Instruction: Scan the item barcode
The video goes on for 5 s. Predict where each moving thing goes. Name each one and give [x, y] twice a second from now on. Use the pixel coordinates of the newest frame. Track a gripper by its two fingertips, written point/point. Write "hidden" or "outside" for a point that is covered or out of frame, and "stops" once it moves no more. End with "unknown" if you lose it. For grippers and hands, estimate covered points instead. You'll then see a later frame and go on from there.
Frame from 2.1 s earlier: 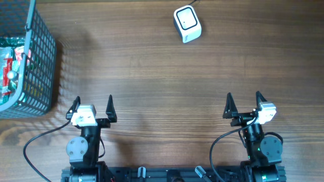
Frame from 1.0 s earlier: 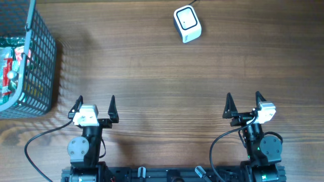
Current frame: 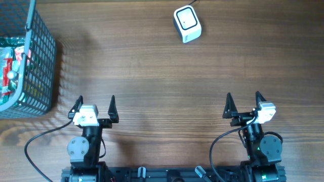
robot's left gripper: [84, 96]/[112, 97] [84, 96]/[112, 97] [84, 96]/[112, 97] [84, 96]/[112, 97] [84, 96]/[112, 97] [84, 95]/[111, 96] [67, 91]/[104, 99] [63, 35]/[99, 37] outside/[30, 26] outside/[13, 50] [1, 81]/[23, 62]

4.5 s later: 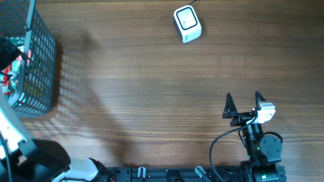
yellow oil bottle with silver cap: [23, 83] [26, 84] [29, 84] [29, 84] hidden hidden [113, 48] [191, 79] hidden [207, 89] [207, 89]
small red and white packet: [23, 54] [23, 54] [24, 54] [24, 54] [25, 53] [32, 47] [38, 42] stops
robot's left gripper: outside/[13, 50] [1, 81]/[23, 62] [16, 86]/[31, 73] [18, 84]/[30, 74] [21, 79]/[26, 75] outside [106, 46]/[113, 44] [192, 77]/[198, 77] [204, 87]/[210, 88] [195, 82]/[220, 84] [122, 13]/[155, 2]

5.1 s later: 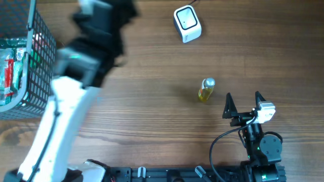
jar with green lid: [36, 62] [37, 62] [37, 61] [38, 61] hidden hidden hidden [79, 45] hidden hidden hidden
robot's left gripper: [83, 7]/outside outside outside/[11, 52] [15, 65]/[32, 52] [25, 69]/[42, 56] [29, 67]/[39, 60] outside/[10, 39] [22, 41]/[36, 32] [132, 67]/[146, 66] [168, 92]/[181, 93] [170, 94]/[185, 94]

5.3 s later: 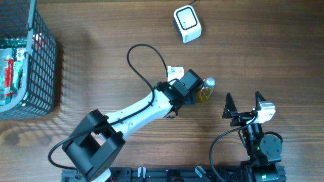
jar with green lid: hidden [177, 96] [177, 96] [182, 98] [187, 101] stops
robot's left gripper: [167, 93]/[188, 93] [152, 75]/[167, 72] [149, 84]/[160, 82] [163, 94]/[174, 93] [164, 95]/[176, 95] [94, 20]/[117, 18] outside outside/[6, 19] [24, 46]/[28, 34] [34, 43]/[38, 31] [34, 59]/[38, 48]

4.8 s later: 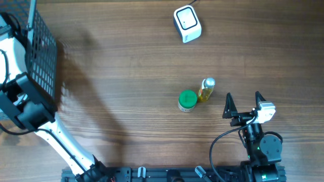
small red and white packet: hidden [39, 45] [39, 45] [39, 50] [40, 46] [40, 44] [40, 45] [37, 48] [35, 51] [36, 51] [22, 41]
robot's left gripper: [38, 50]/[40, 43] [30, 64]/[36, 49] [27, 50]/[42, 40] [30, 44]/[43, 38] [26, 51]/[35, 45] [34, 51]/[40, 47] [37, 47]/[37, 47] [7, 34]/[7, 34] [9, 47]/[23, 39] [28, 55]/[38, 49] [28, 48]/[28, 47]

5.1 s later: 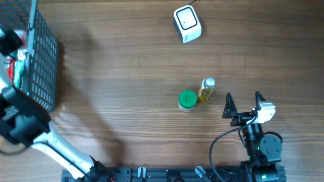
small red and white packet: [19, 39] [5, 22] [126, 55] [151, 73] [161, 80] [158, 79] [152, 78] [148, 82] hidden hidden [149, 85]
robot's left gripper: [17, 39]/[17, 39] outside [119, 54]/[119, 54] [161, 84]/[161, 84] [160, 84]/[160, 84] [153, 82]/[153, 82] [150, 83]/[151, 83] [147, 82]/[154, 83] [145, 81]/[155, 82] [133, 76]/[139, 73] [139, 84]/[144, 82]

